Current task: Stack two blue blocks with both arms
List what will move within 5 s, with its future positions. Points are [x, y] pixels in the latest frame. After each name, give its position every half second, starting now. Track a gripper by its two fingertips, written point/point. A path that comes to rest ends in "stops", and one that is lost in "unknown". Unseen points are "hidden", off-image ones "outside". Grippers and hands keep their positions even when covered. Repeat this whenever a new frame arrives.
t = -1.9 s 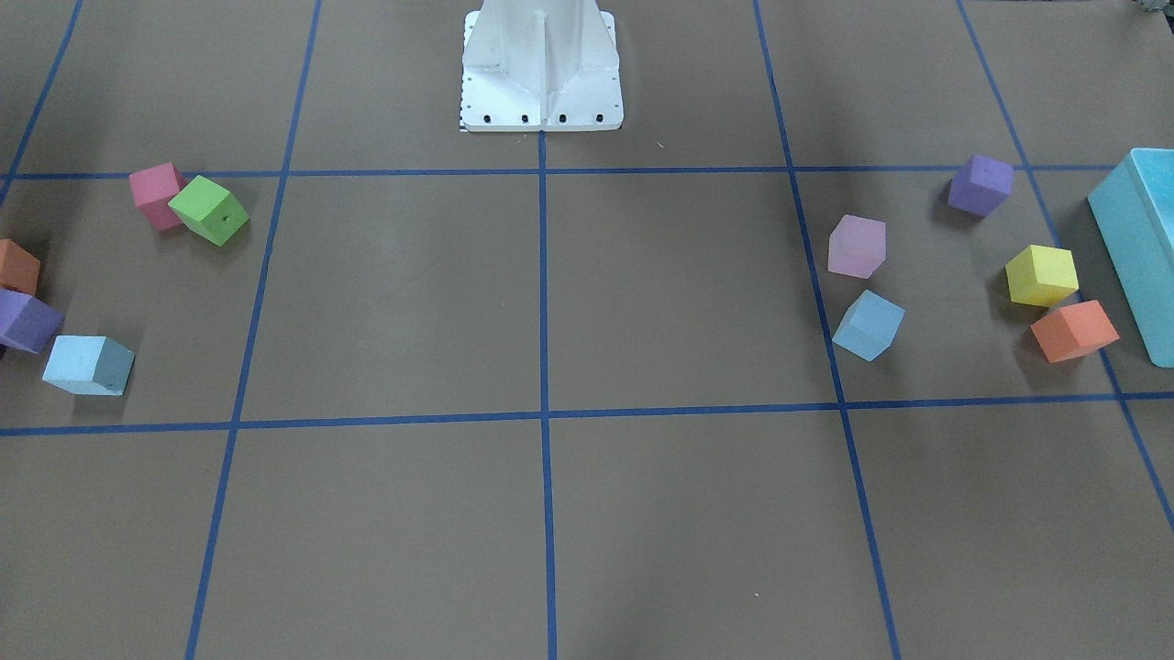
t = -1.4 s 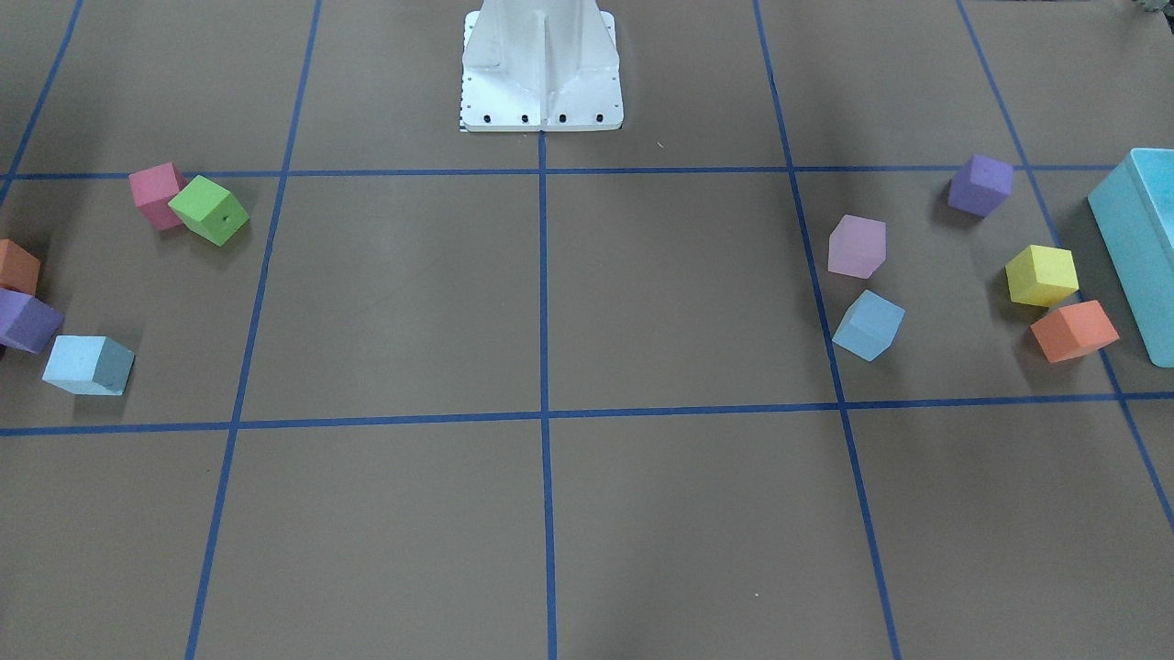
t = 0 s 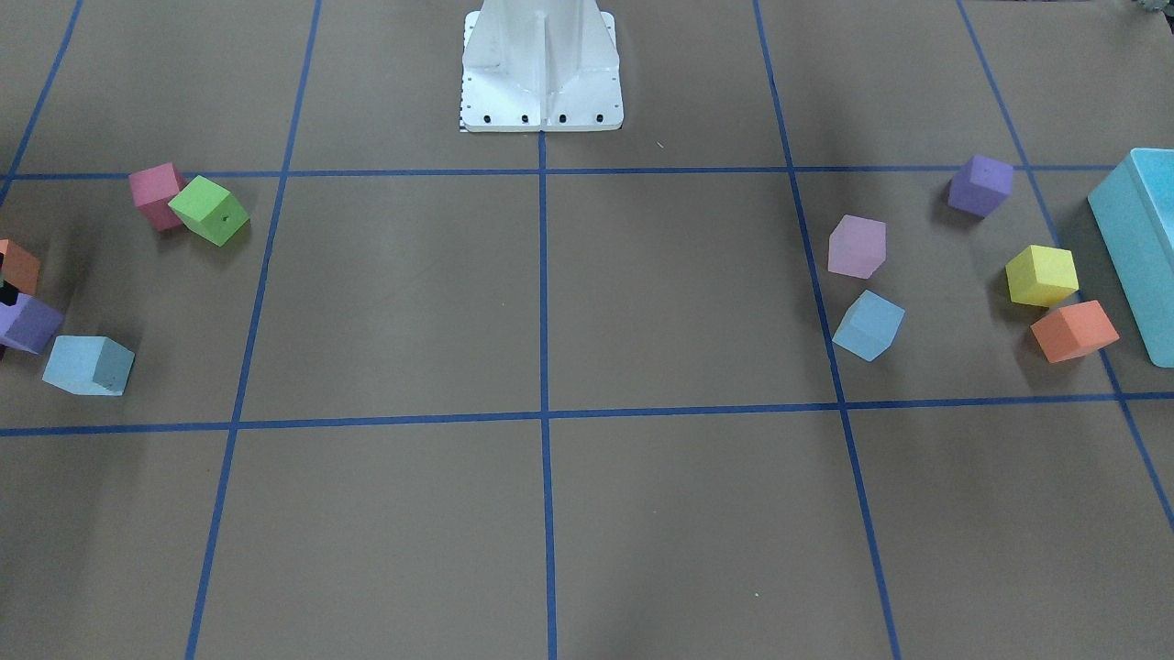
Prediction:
light blue block: [88, 365] [88, 365] [88, 365] [85, 365] [153, 357] [299, 340] [442, 324] [481, 313] [520, 302] [546, 296] [544, 298]
robot's right gripper: [17, 302]/outside [85, 348]/[8, 360] [106, 370]/[33, 379] [117, 372]/[45, 378] [123, 374]/[77, 379] [265, 375]/[222, 383] [470, 337]/[428, 335] [572, 312]/[532, 309] [572, 308]/[532, 308] [564, 313]/[525, 312] [569, 316]/[519, 316]

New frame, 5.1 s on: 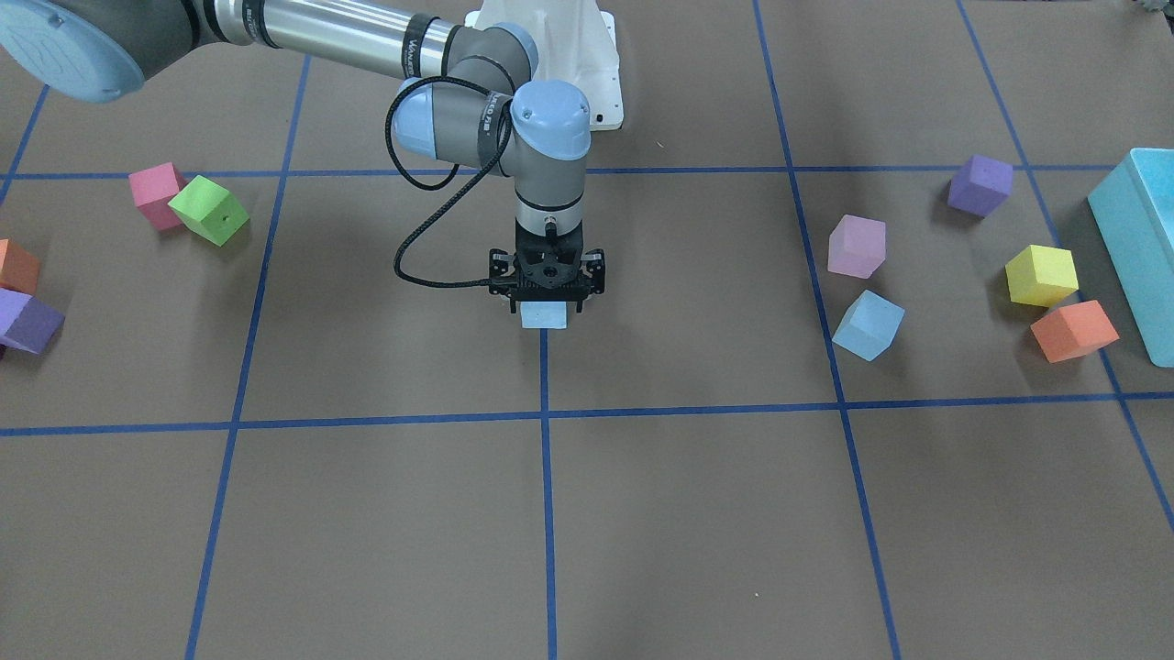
light blue block: [868, 325] [868, 325] [868, 325] [868, 325] [868, 325] [868, 325] [868, 325] [868, 325] [868, 325] [868, 325] [844, 321]
robot's left gripper: outside outside outside outside [1095, 346]/[1018, 304] [957, 362]/[889, 326] [922, 353]/[857, 322] [915, 343]/[851, 319] [901, 338]/[839, 314] [894, 337]/[834, 313] [881, 342]/[830, 319]
robot's right gripper: [577, 313]/[514, 313] [533, 305]/[460, 306] [329, 358]/[241, 365] [51, 383]/outside outside outside stops

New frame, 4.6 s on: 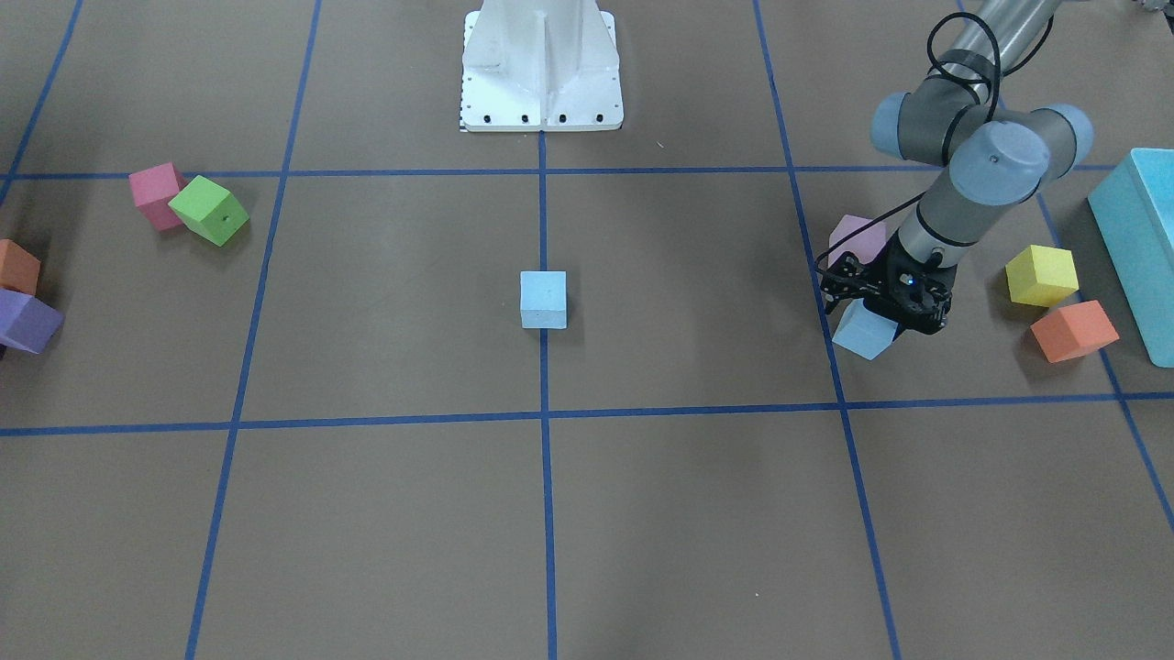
light blue block: [868, 325] [838, 320] [808, 315] [741, 298] [606, 261] [550, 267] [542, 271] stops
robot's left gripper: [890, 337]/[831, 313] [874, 342]/[832, 323] [838, 332]/[801, 316] [735, 306]/[693, 294] [613, 271]/[572, 266] [567, 277]/[526, 274] [569, 282]/[528, 280] [568, 286]/[528, 284] stops

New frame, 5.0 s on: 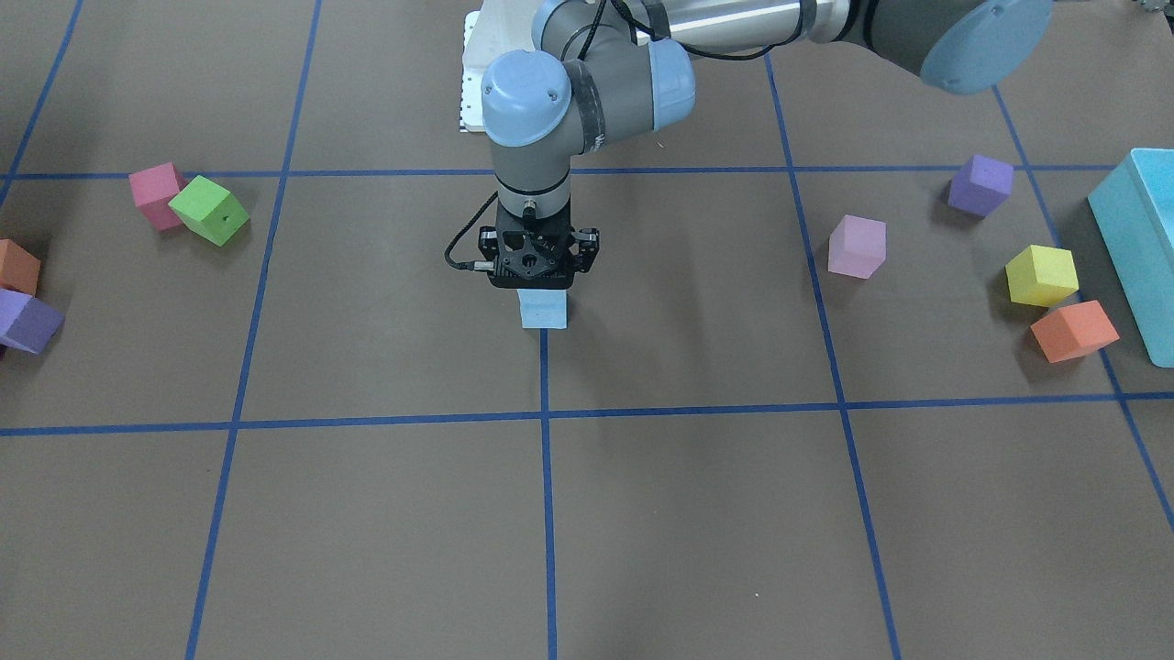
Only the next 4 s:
robot's left gripper: [562, 287]/[519, 285] [569, 294]/[504, 289] [582, 265]/[511, 256] [708, 227]/[631, 208] [1009, 265]/[923, 233] outside/[1155, 240] outside outside outside

